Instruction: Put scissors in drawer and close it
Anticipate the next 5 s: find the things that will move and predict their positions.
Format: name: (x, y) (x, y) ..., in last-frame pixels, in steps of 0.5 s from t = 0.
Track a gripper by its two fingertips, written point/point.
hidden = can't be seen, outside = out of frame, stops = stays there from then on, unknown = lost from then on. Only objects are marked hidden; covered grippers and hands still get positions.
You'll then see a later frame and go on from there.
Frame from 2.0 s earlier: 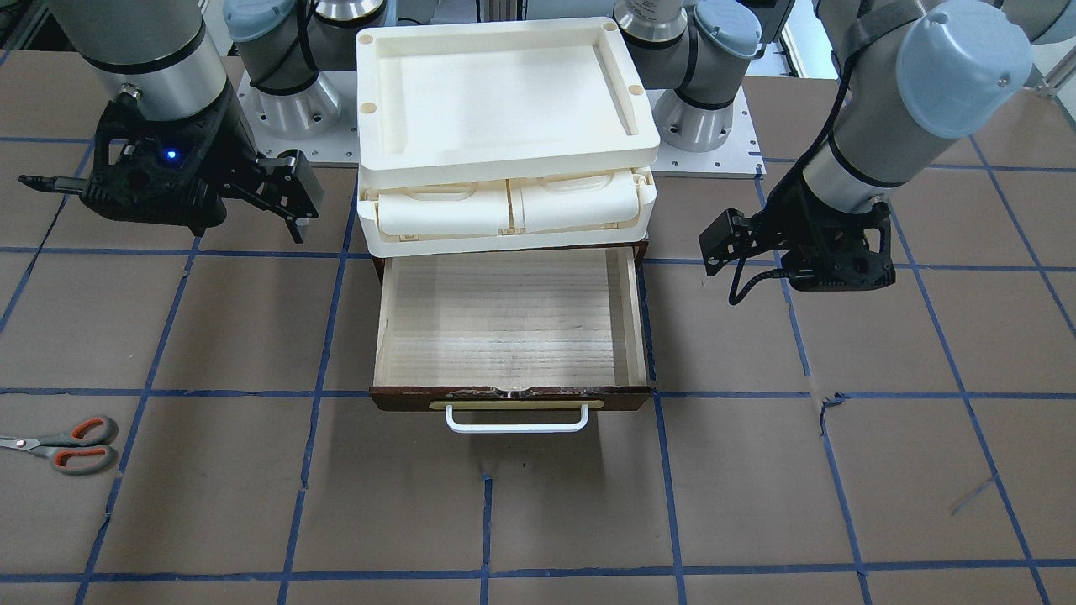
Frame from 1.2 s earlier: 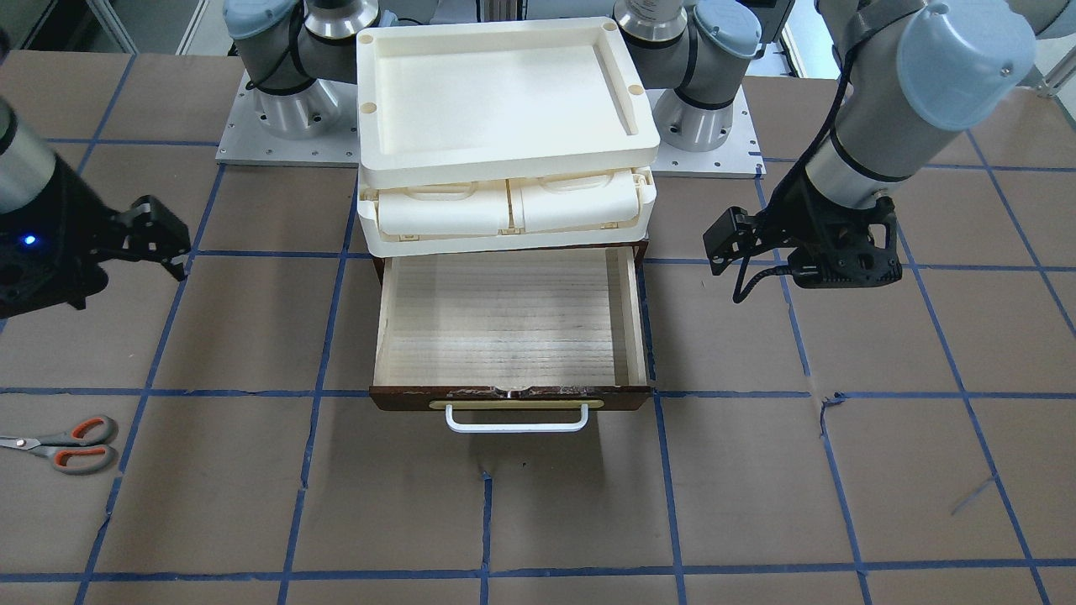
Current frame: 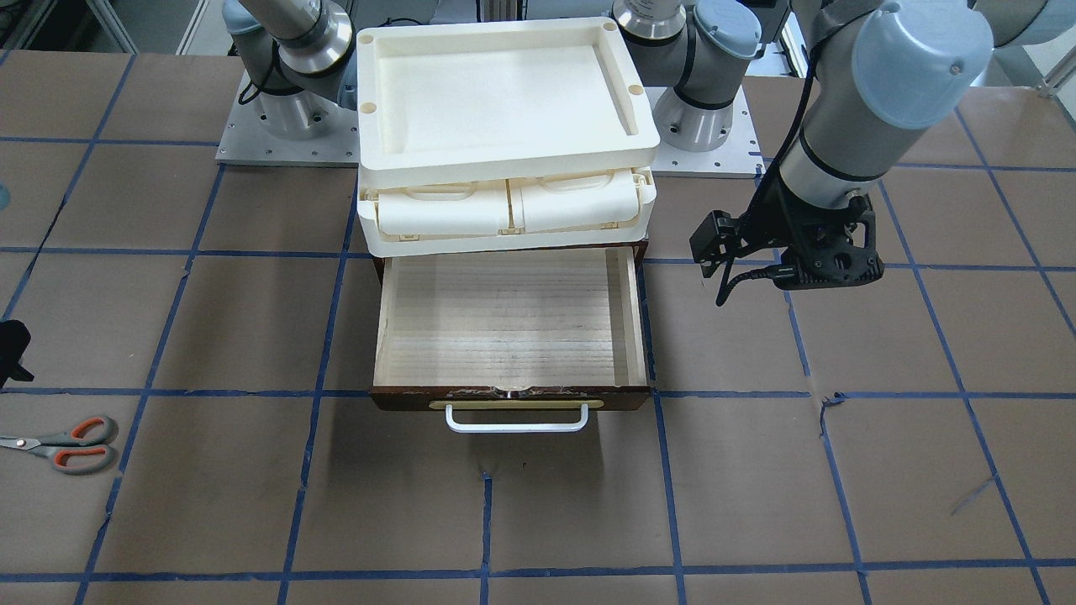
orange and grey scissors: (50, 445) (50, 445) (50, 445) (49, 445) (45, 444) (42, 442) (51, 426) (67, 401) (143, 380) (246, 363) (354, 346)
robot's right gripper: (18, 379)/outside (23, 404)/outside (36, 412)/(11, 475) (40, 416)/(22, 474) (43, 421)/(26, 471) (35, 435)/(27, 456) (2, 431)/outside (23, 398)/(11, 421) (113, 370)/(101, 393) (221, 344)/(210, 368) (343, 325)/(336, 347)

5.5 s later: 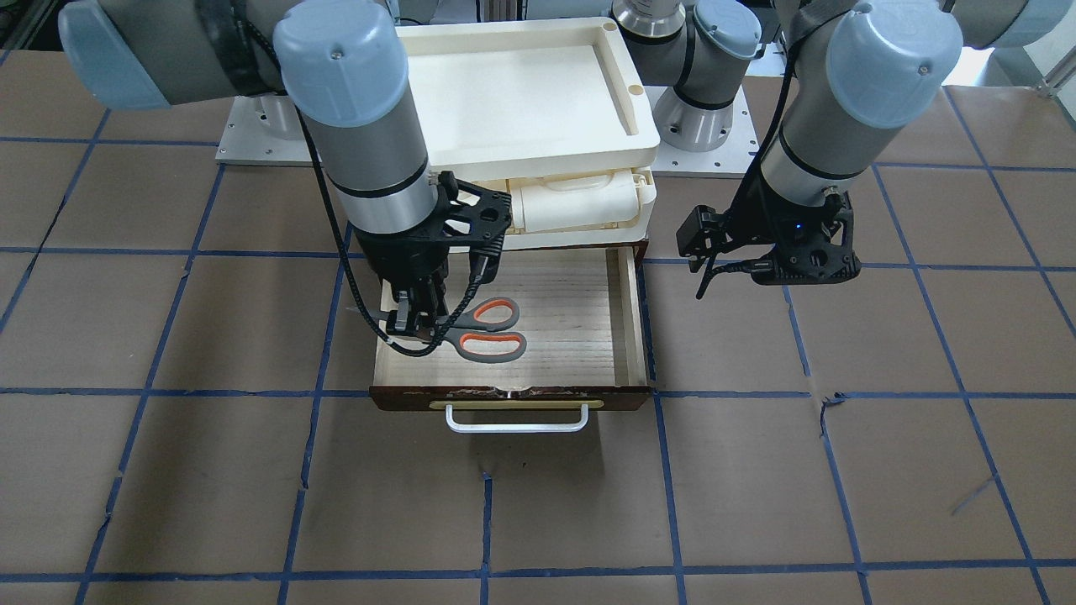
orange and grey scissors: (459, 329) (495, 333) (515, 336) stops
robot's right gripper: (434, 318)/(429, 339) (479, 318)/(473, 338) (502, 318)/(496, 338) (511, 323)/(506, 342) (507, 319)/(502, 337) (508, 318)/(504, 337) (505, 301)/(494, 347) (426, 285)/(388, 343) (362, 269)/(285, 313) (300, 260)/(206, 277) (278, 249)/(182, 254)

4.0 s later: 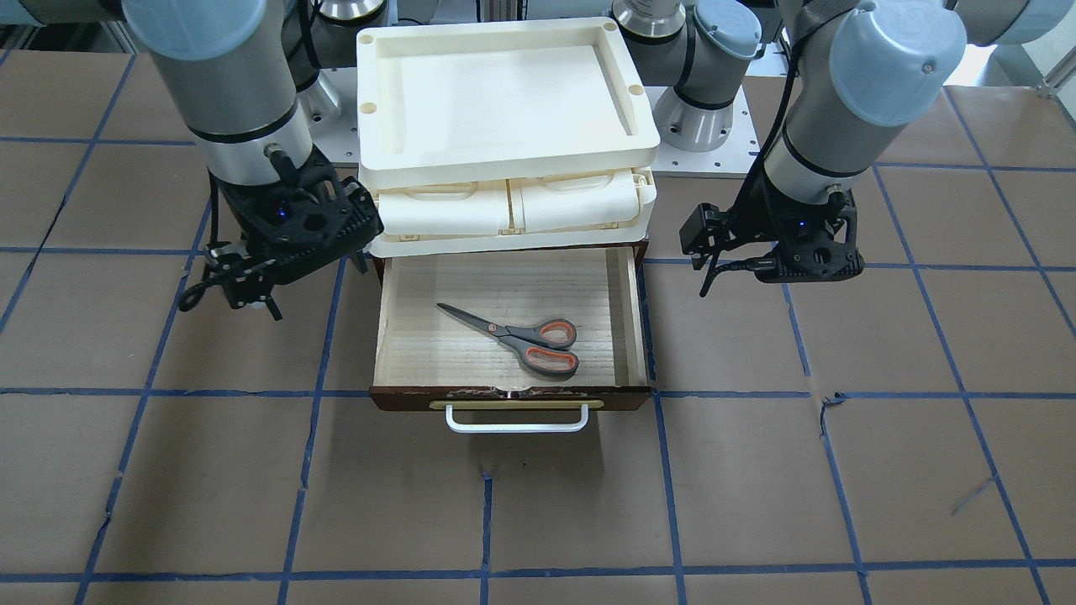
robot's right gripper: (359, 269)/(282, 312) (298, 259)/(204, 276) (278, 249)/(182, 253) (268, 249)/(174, 249) (268, 248)/(176, 245) (275, 237)/(184, 231) (285, 225)/(195, 219) stops

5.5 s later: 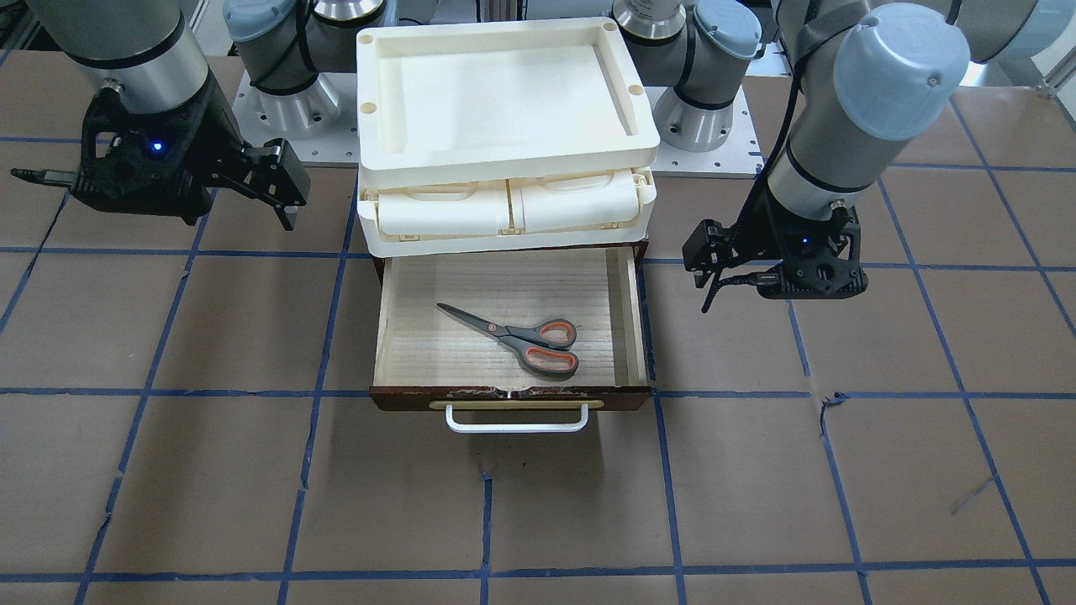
orange and grey scissors: (518, 341) (518, 341) (518, 341) (518, 341) (518, 341) (518, 341) (520, 336) (522, 330) (524, 325) (525, 309) (526, 293)
wooden drawer with white handle: (509, 331) (509, 331) (509, 331) (509, 331) (509, 331) (509, 331) (512, 327) (515, 323) (518, 319) (519, 306) (519, 293)
robot's left gripper: (774, 280)/(700, 282) (779, 308)/(704, 307) (774, 360)/(698, 360) (754, 428)/(682, 431) (734, 465)/(665, 469) (710, 440)/(646, 444) (699, 410)/(637, 415) (695, 387)/(634, 393) (694, 369)/(633, 374) (692, 340)/(632, 346) (689, 332)/(629, 338)

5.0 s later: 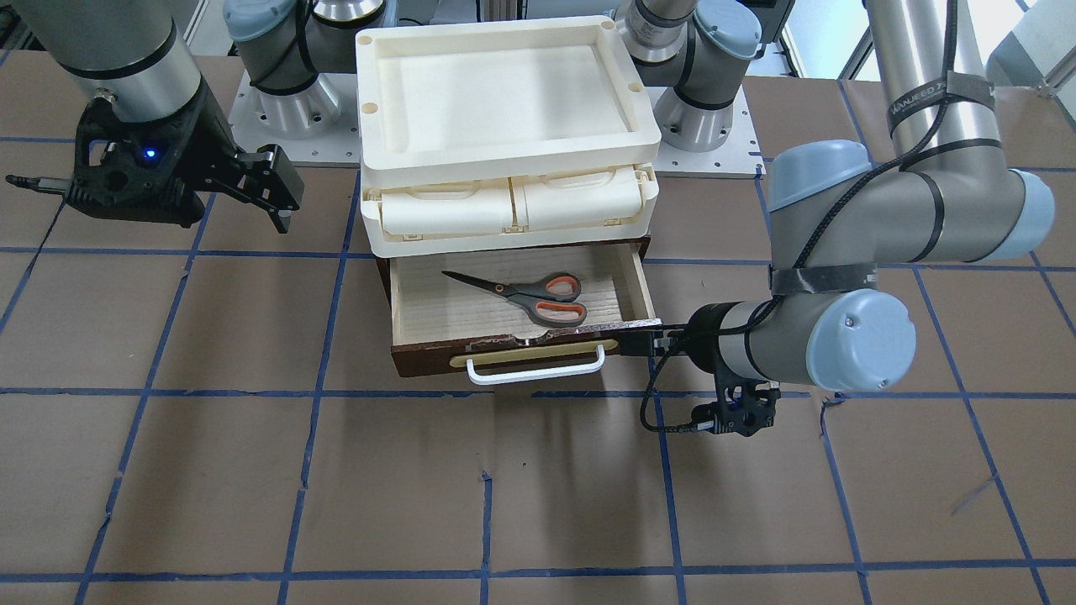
orange and grey scissors: (526, 294) (524, 285) (522, 275) (521, 267) (520, 261) (518, 255) (518, 252) (518, 250) (516, 248) hidden hidden
wooden drawer with white handle: (519, 294) (518, 285) (518, 275) (518, 267) (516, 261) (515, 255) (514, 252) (514, 250) (513, 248) stops
robot's left gripper: (689, 333)/(629, 339) (688, 324)/(629, 331) (686, 306)/(627, 314) (685, 294)/(627, 302) (682, 288)/(624, 297) (679, 283)/(622, 292) (677, 281)/(620, 290) (683, 282)/(625, 290) (682, 284)/(624, 291) (673, 264)/(615, 271) (668, 258)/(610, 265)

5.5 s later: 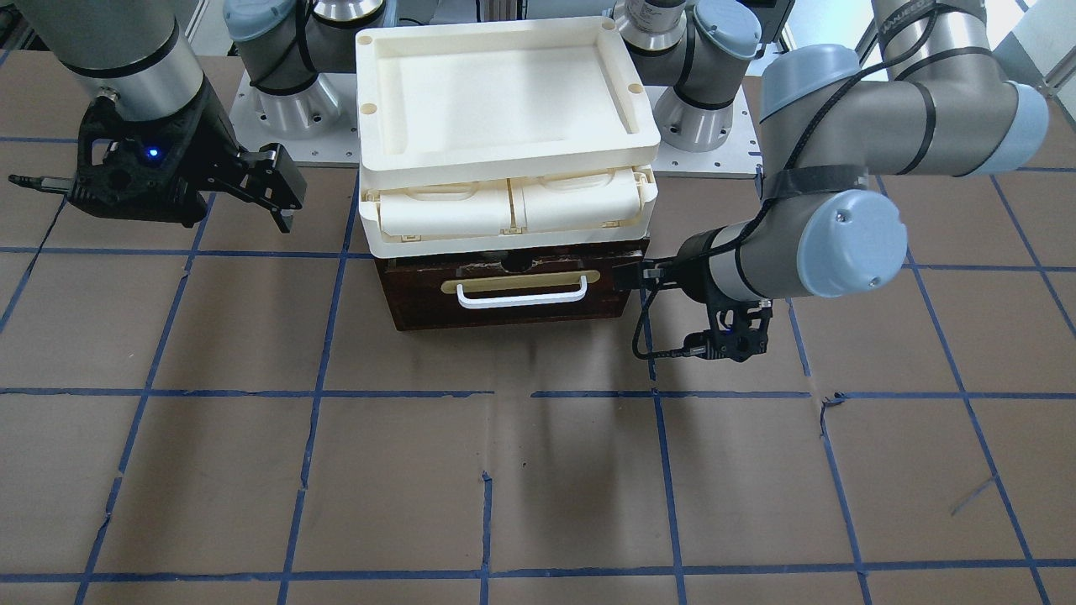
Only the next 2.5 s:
robot's left gripper: (680, 276)/(620, 281) (770, 306)/(699, 311) (795, 324)/(719, 330) (790, 320)/(713, 324) (773, 289)/(698, 291) (776, 283)/(700, 286)

